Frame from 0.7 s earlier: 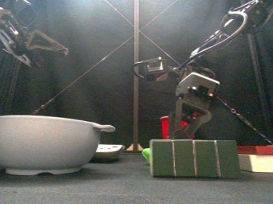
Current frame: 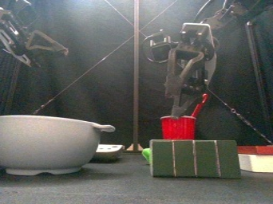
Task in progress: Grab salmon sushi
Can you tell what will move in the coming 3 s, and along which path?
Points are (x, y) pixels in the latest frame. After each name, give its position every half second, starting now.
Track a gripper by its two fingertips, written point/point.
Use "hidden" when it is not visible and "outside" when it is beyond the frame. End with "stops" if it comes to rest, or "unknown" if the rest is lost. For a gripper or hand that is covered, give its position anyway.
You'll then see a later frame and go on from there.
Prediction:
salmon sushi block: (259, 159) (259, 159) (259, 159) (259, 159) (260, 159) (264, 159) (268, 159)
right gripper: (170, 96)/(175, 118) (207, 90)/(221, 124) (220, 118)/(241, 133) (231, 141)/(255, 146) (240, 159)/(265, 158) (244, 166)/(266, 163) (246, 168)/(264, 164)

